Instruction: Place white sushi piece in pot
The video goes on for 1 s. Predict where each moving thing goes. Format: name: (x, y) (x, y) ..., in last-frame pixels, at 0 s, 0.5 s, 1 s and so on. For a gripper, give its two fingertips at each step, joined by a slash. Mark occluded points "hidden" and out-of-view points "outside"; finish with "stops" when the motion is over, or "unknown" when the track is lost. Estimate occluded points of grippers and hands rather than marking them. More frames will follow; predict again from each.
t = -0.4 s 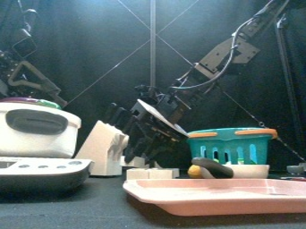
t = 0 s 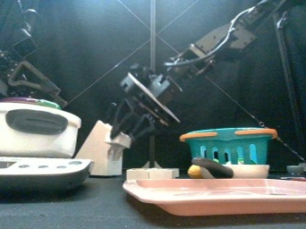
white sushi piece: (118, 141) (66, 88) (29, 97)
robot's left gripper: (61, 98)/(51, 86) (64, 98)/(57, 87) (64, 98)/(57, 86)
robot's right gripper: (105, 112)/(122, 125) (59, 68)/(80, 90) (31, 75)/(56, 98)

